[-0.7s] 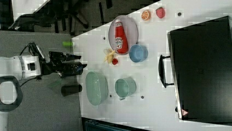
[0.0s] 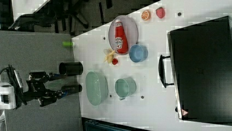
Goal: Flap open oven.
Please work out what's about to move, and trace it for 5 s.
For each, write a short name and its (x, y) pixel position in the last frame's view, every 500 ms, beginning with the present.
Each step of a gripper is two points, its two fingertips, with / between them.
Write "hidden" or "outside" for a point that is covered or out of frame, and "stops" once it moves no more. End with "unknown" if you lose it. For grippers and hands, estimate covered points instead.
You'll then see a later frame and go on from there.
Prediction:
oven door with black handle: (173, 71) (173, 71) (173, 71) (173, 71) (173, 71) (173, 71) (173, 71) (173, 71) (170, 71) (166, 71) (164, 70)
black robot gripper: (66, 76)/(67, 93) (81, 79)/(83, 90) (95, 82)/(98, 88) (119, 80)/(119, 83) (148, 75)/(145, 75) (162, 72)/(157, 73) (168, 71)/(162, 72) (172, 71)/(166, 72) (168, 71)/(163, 72) (160, 70)/(157, 71) (156, 70)/(155, 71)

